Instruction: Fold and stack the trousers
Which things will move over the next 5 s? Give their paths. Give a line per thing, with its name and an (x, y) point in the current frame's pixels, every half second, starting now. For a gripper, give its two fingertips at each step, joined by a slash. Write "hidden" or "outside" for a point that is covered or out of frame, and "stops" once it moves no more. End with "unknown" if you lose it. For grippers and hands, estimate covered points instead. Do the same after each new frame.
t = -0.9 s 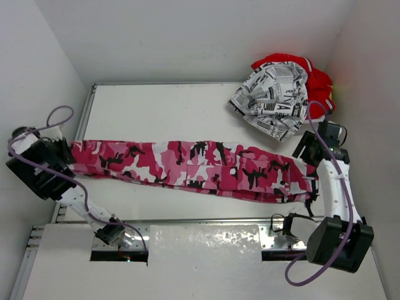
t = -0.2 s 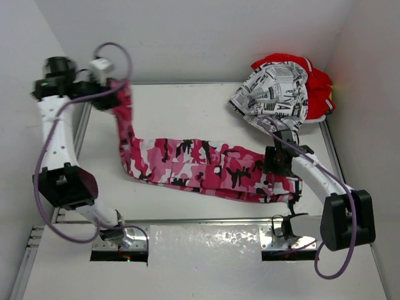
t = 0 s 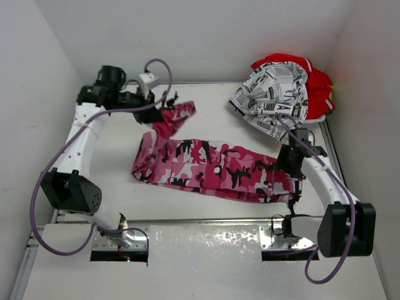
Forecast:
pink camouflage trousers: (209, 167) (212, 170) (214, 172) (214, 171) (214, 171) (189, 163) (151, 152) (168, 154) (175, 157) (181, 159) (184, 160)
robot's left gripper: (162, 119)/(162, 119) (190, 146)/(190, 147) (207, 153)/(213, 169) (146, 135)/(153, 139) (142, 161)/(154, 165) (129, 154)/(129, 154) (103, 119)/(103, 119) (168, 139)/(168, 139) (189, 148)/(193, 153) (172, 127)/(182, 140) (144, 146)/(159, 152)
robot's right gripper: (280, 170)/(294, 175) (282, 181)/(297, 188) (281, 166)/(297, 171) (228, 158)/(242, 155) (228, 166)/(243, 163) (258, 164)/(276, 165) (241, 169)/(257, 169) (212, 167)/(223, 168) (210, 162)/(222, 164) (241, 136)/(254, 138) (212, 173)/(217, 171)

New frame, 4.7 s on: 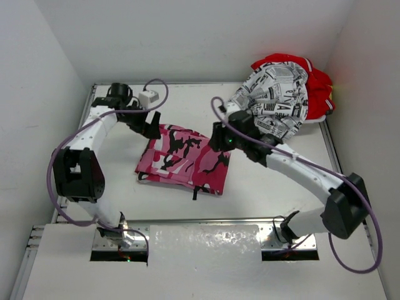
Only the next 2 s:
pink camouflage trousers: (184, 160) (184, 160) (156, 160) (127, 161) (121, 161)
robot's left gripper: (147, 129)/(161, 137) (142, 148)/(157, 154) (138, 160)/(140, 160) (88, 165)/(91, 165) (59, 153)/(78, 153)
robot's right gripper: (210, 142)/(217, 141) (217, 172)/(223, 171) (224, 170)/(235, 167) (224, 166)/(235, 163) (233, 154)/(252, 151)

